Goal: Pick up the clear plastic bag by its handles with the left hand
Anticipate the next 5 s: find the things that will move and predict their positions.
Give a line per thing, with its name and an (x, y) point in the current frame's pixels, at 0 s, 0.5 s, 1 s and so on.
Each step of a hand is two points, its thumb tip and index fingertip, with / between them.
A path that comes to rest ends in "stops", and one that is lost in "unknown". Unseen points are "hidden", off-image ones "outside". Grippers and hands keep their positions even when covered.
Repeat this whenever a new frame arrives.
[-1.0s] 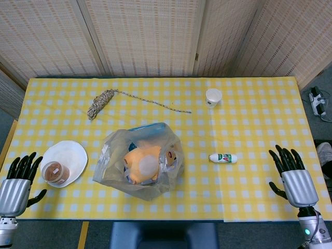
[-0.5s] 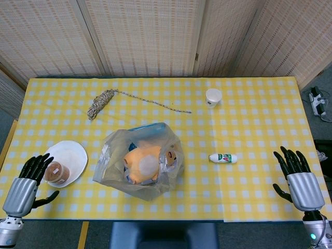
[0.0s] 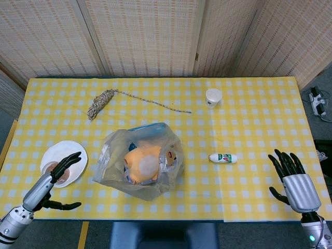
clear plastic bag with contents: (141, 161) (141, 161) (141, 161) (141, 161) (142, 162) (144, 162) (145, 162) (147, 162) (149, 162) stops
left robot hand: (81, 203)/(81, 158) (91, 206)/(103, 158) (101, 202)/(114, 158) (106, 197)/(118, 159) (108, 203)/(120, 166) (112, 207)/(126, 171) (117, 205)/(133, 168) (124, 205)/(140, 167) (132, 207)/(152, 166) (137, 208)/(162, 166) (143, 212)/(171, 170)

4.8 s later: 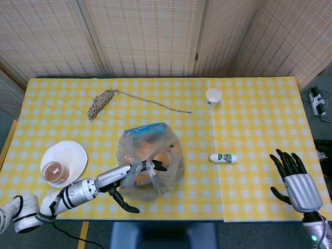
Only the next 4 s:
left robot hand: (140, 212)/(167, 170) (148, 214)/(178, 170) (155, 213)/(187, 170) (163, 211)/(197, 169) (172, 207)/(204, 168) (164, 191)/(176, 178) (157, 178)/(158, 178) (155, 156)/(157, 156) (155, 135)/(156, 135)

